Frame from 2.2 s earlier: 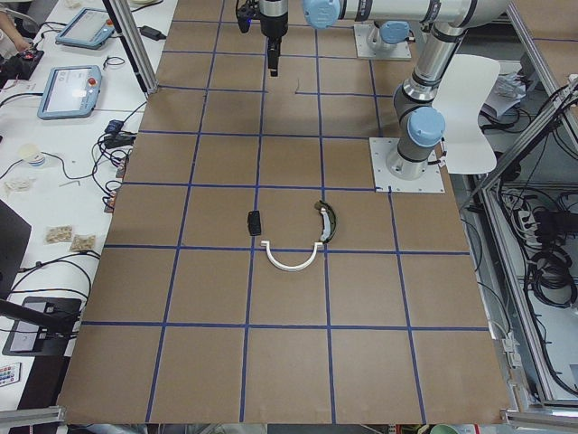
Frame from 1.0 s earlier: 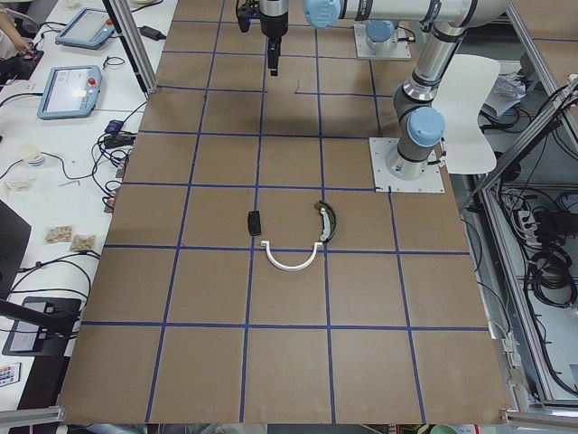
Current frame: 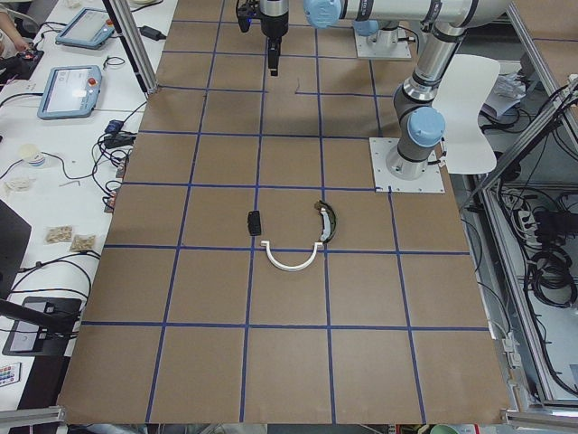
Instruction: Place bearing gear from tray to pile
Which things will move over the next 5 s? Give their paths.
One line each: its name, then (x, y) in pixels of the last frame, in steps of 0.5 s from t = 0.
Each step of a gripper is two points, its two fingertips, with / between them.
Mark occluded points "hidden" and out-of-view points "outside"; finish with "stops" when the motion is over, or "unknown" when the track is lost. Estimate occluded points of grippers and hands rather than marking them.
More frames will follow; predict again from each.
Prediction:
robot's right gripper: outside outside outside outside outside outside outside (259, 31)/(260, 28) (275, 75)/(276, 72) (287, 94)/(288, 91) (277, 89)/(278, 78)

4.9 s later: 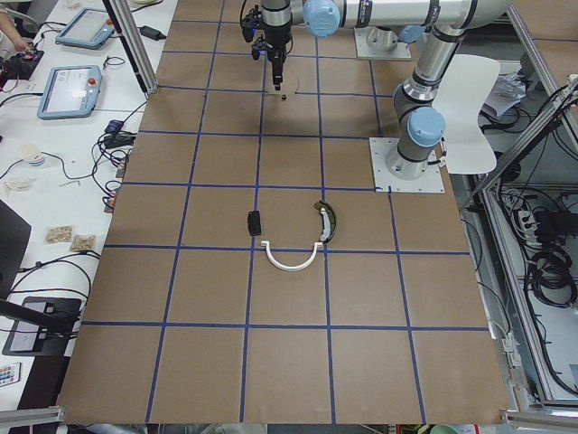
small black bearing gear: (284, 97) (284, 97) (284, 97) (284, 97) (284, 97) (284, 97) (282, 97) (275, 102) (271, 140) (268, 178) (272, 200)
robot's left gripper: (280, 83)/(282, 64) (277, 76)/(280, 57) (279, 86)/(281, 70) (280, 97)/(281, 83) (283, 102)/(283, 88) (286, 102)/(285, 89) (284, 100)/(284, 95) (275, 102)/(275, 98) (261, 142)/(263, 137) (265, 187)/(267, 180) (274, 206)/(275, 199)
robot's right gripper: (279, 92)/(281, 82) (256, 45)/(259, 34) outside outside outside outside outside outside stops

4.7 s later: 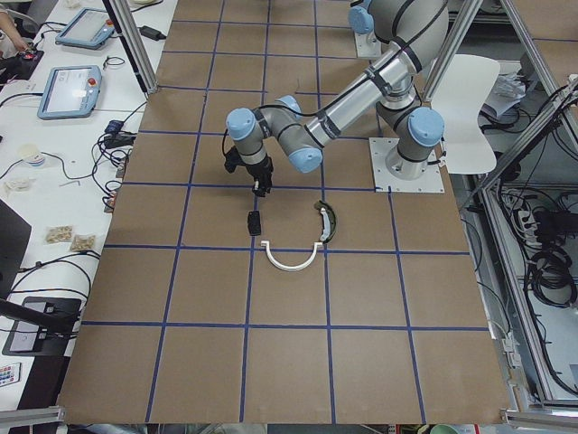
small black bearing gear: (266, 191) (274, 205) (277, 210) stops
small black bearing gear: hidden hidden hidden hidden (251, 37) hidden hidden (275, 100) stops
robot's left gripper: (268, 194)/(270, 187) (275, 209)/(276, 201) (267, 202)/(269, 189) (259, 160)/(260, 144) (255, 137)/(253, 115) (256, 130)/(250, 107) (258, 124)/(252, 103) (267, 104)/(263, 86) (273, 95)/(271, 79) (272, 106)/(272, 91) (273, 107)/(273, 94)
robot's right gripper: outside outside outside (247, 15)/(250, 13) (257, 58)/(260, 56) (274, 91)/(277, 89) (271, 95)/(278, 90) (251, 44)/(262, 35) outside outside outside

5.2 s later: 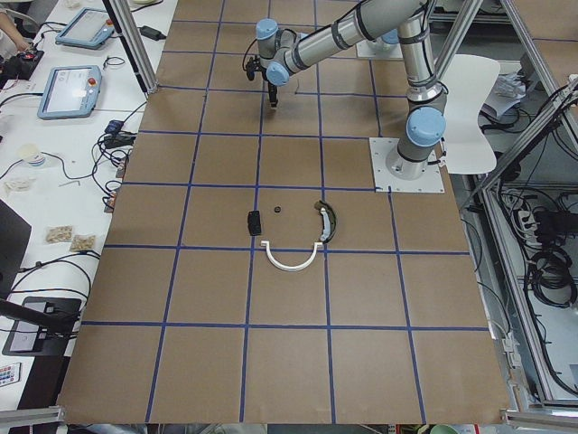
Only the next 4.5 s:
small black bearing gear: (275, 100) (270, 103) (265, 106) (260, 108) (258, 148) (257, 187) (263, 192) (268, 197) stops
robot's left gripper: (275, 108)/(274, 95) (277, 109)/(277, 98) (275, 105)/(275, 101) (263, 112)/(264, 108) (252, 152)/(254, 146) (260, 192)/(262, 185) (269, 202)/(271, 195) (262, 201)/(268, 183) (251, 131)/(255, 113) (260, 77)/(264, 60)

